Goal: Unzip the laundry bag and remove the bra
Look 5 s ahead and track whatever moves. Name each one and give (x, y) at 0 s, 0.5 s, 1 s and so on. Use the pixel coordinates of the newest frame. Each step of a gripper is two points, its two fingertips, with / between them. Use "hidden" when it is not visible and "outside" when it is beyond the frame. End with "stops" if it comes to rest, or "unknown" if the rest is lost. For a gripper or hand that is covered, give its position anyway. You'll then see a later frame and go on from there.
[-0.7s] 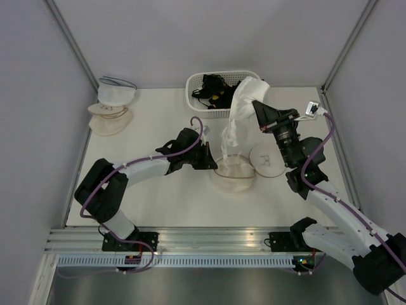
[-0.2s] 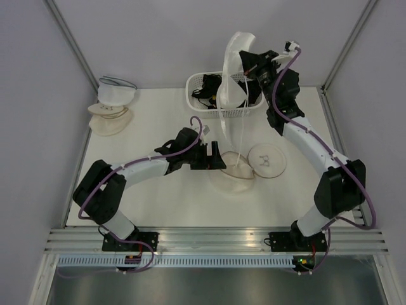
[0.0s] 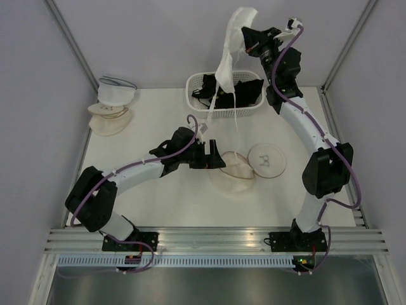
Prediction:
white bra: (232, 54) (235, 39) (242, 27) (256, 22) (257, 38) (241, 60) (218, 72) (209, 85) (209, 87) stops
robot's left gripper: (209, 165)/(225, 165) (205, 170)/(221, 170) (203, 174)/(219, 173) (203, 174)/(219, 173) (203, 177)/(219, 176) (204, 175)/(219, 174) (205, 173)/(221, 172) (205, 175)/(220, 174) (204, 178)/(219, 177) (204, 177)/(219, 176) (205, 173)/(220, 172)
robot's right gripper: (245, 28)/(245, 28) outside outside outside (277, 18)/(277, 18) (246, 50)/(246, 50) (217, 69)/(217, 69) (206, 87)/(206, 87) (213, 88)/(216, 92) (225, 76)/(235, 79) (259, 123)/(273, 127)

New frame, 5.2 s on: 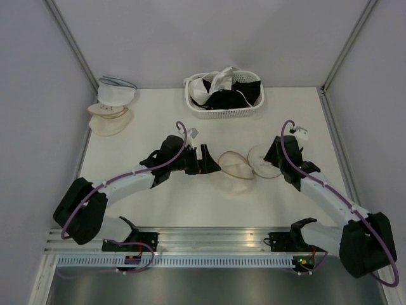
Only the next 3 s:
round beige mesh laundry bag: (247, 169) (247, 169) (247, 168) (246, 167) (233, 172) (225, 180) (226, 179)
robot's left gripper: (206, 168)/(220, 168) (201, 159)/(215, 159) (196, 161)/(211, 161) (195, 161)/(210, 161) (187, 159)/(203, 156) (183, 163)/(199, 159) (190, 163)/(205, 160)
robot's right gripper: (269, 153)/(281, 158) (276, 170)/(286, 177) (278, 169)/(281, 171) (281, 160)/(281, 160) (238, 154)/(238, 154) (215, 183)/(222, 175) (225, 152)/(245, 144)

